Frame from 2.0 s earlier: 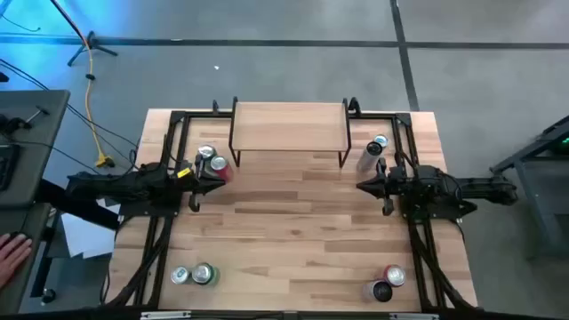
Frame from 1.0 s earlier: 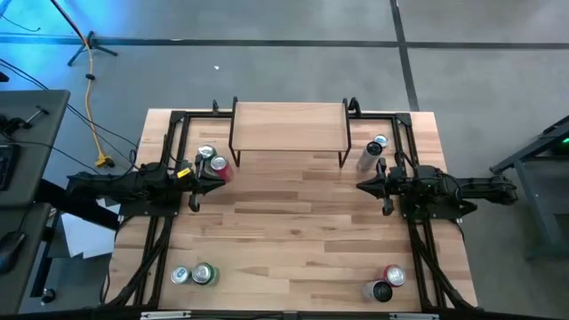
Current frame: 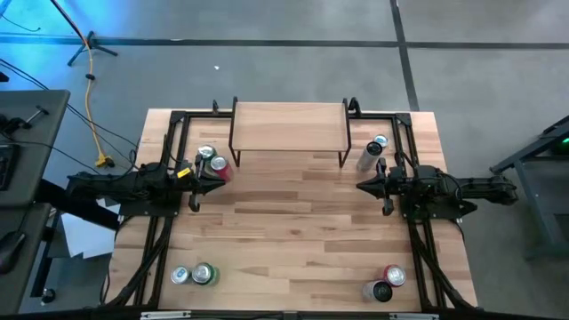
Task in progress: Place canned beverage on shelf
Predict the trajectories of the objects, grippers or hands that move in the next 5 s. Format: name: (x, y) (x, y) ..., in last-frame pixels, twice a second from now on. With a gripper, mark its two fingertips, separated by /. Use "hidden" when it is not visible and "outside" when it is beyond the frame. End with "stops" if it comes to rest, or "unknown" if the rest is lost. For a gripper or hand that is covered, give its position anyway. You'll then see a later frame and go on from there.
robot's right gripper: (356, 186)/(356, 186) (356, 186)/(356, 186) (356, 186)/(356, 186) (356, 183)/(356, 183) (401, 122)/(401, 122) (385, 129)/(396, 129) (367, 137)/(387, 141) (366, 144)/(386, 146) (366, 149)/(386, 150) (369, 158)/(386, 157) (373, 159)/(387, 159)

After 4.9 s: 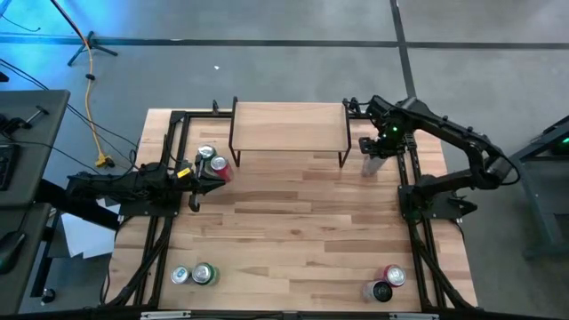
tall white can with black top: (374, 161) (358, 138) (344, 122) (332, 117) (323, 114) (322, 115) (321, 116) (319, 120) (318, 123) stops
robot's left gripper: (225, 182)/(225, 183) (225, 182)/(225, 183) (225, 182)/(225, 183) (225, 182)/(225, 183) (224, 173)/(224, 173) (201, 136)/(201, 137) (246, 117)/(254, 130) (286, 111)/(290, 125) (303, 118)/(305, 131) (315, 124)/(315, 138) (316, 127)/(316, 134)
robot's right gripper: (372, 159)/(385, 158) (376, 146)/(386, 144) (337, 115)/(344, 105) (326, 119)/(333, 109) (329, 116)/(337, 106) (329, 117)/(336, 107) (328, 118)/(335, 108) (328, 118)/(335, 108) (327, 122)/(332, 111) (325, 128)/(328, 116) (324, 128)/(327, 116)

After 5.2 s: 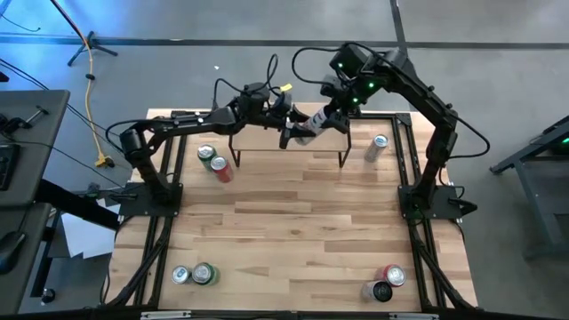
tall white can with black top: (315, 125) (315, 119) (315, 113) (316, 107) (312, 112) (307, 118) (305, 122) (305, 122) (295, 106) stops
robot's left gripper: (313, 122)/(313, 128) (303, 105)/(303, 110) (303, 109)/(303, 109) (293, 98)/(296, 108) (296, 105)/(300, 120) (306, 117)/(308, 133) (307, 118)/(308, 127) (306, 118)/(307, 127) (291, 102)/(294, 110) (287, 101)/(289, 107) (294, 103)/(297, 110)
robot's right gripper: (324, 125)/(327, 113) (321, 110)/(326, 99) (323, 106)/(329, 94) (323, 108)/(328, 96) (321, 112)/(325, 100) (315, 121)/(317, 108) (315, 120)/(318, 108) (316, 122)/(319, 107) (327, 115)/(332, 94) (348, 114)/(356, 96) (324, 116)/(328, 105)

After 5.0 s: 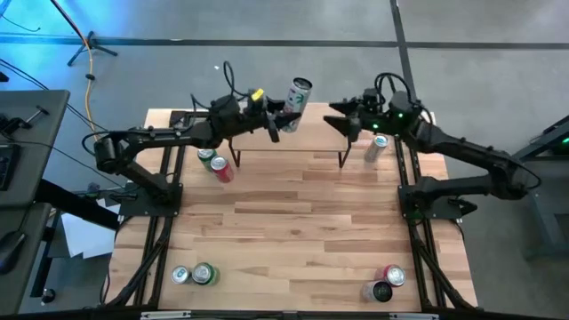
tall white can with black top: (295, 105) (298, 105) (306, 105) (322, 104) (335, 102) (334, 100) stops
robot's left gripper: (294, 103)/(297, 110) (297, 102)/(303, 109) (296, 101)/(302, 109) (294, 99)/(303, 112) (267, 97)/(277, 110) (260, 91)/(268, 102) stops
robot's right gripper: (324, 116)/(328, 105) (300, 104)/(311, 91) (288, 98)/(298, 87) (291, 97)/(298, 90) (327, 104)/(335, 95) (326, 101)/(331, 91) (324, 94)/(329, 85) (323, 96)/(328, 84) (325, 92)/(333, 82) (325, 95)/(332, 84) (329, 102)/(338, 87)

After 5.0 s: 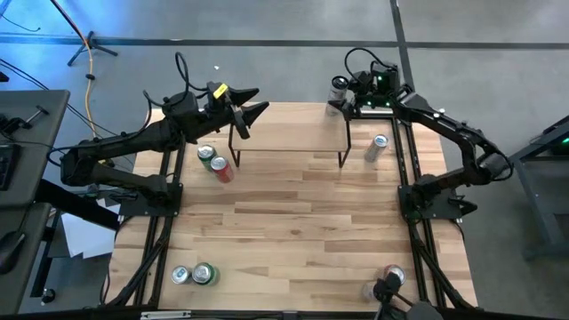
robot's left gripper: (259, 90)/(267, 101) (259, 90)/(267, 101) (248, 99)/(250, 113) (226, 107)/(226, 121) (248, 132)/(248, 143) (269, 167)/(272, 180) stops
robot's right gripper: (329, 102)/(338, 87) (342, 118)/(352, 103) (353, 121)/(361, 111) (348, 117)/(355, 116) (329, 165)/(333, 159) (365, 259)/(366, 247) (379, 276)/(398, 263) (373, 298)/(394, 283) stops

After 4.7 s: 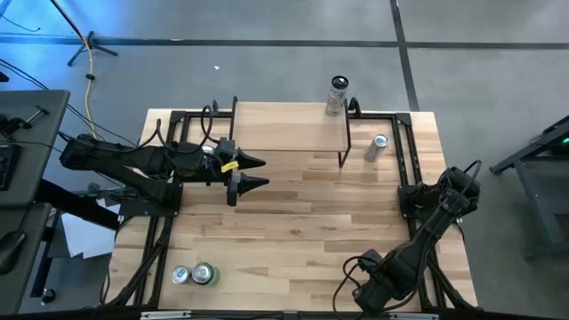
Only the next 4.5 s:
tall white can with black top: hidden hidden hidden hidden (300, 160) (297, 160) (293, 160) (293, 160) (293, 159) (287, 154)
robot's left gripper: (266, 165)/(268, 179) (266, 164)/(268, 179) (254, 150)/(252, 166) (234, 143)/(228, 160) (251, 136)/(253, 154) (278, 133)/(282, 155) (292, 144)/(290, 167) (295, 150)/(293, 172) (294, 155)/(294, 166) (282, 149)/(282, 160)
robot's right gripper: (374, 297)/(393, 285) (377, 297)/(391, 287) (361, 271)/(372, 259) (320, 199)/(330, 186) (313, 163)/(321, 150) (315, 156)/(319, 142) (311, 161)/(314, 147) (309, 163)/(311, 148) (309, 164)/(311, 148) (316, 164)/(317, 146)

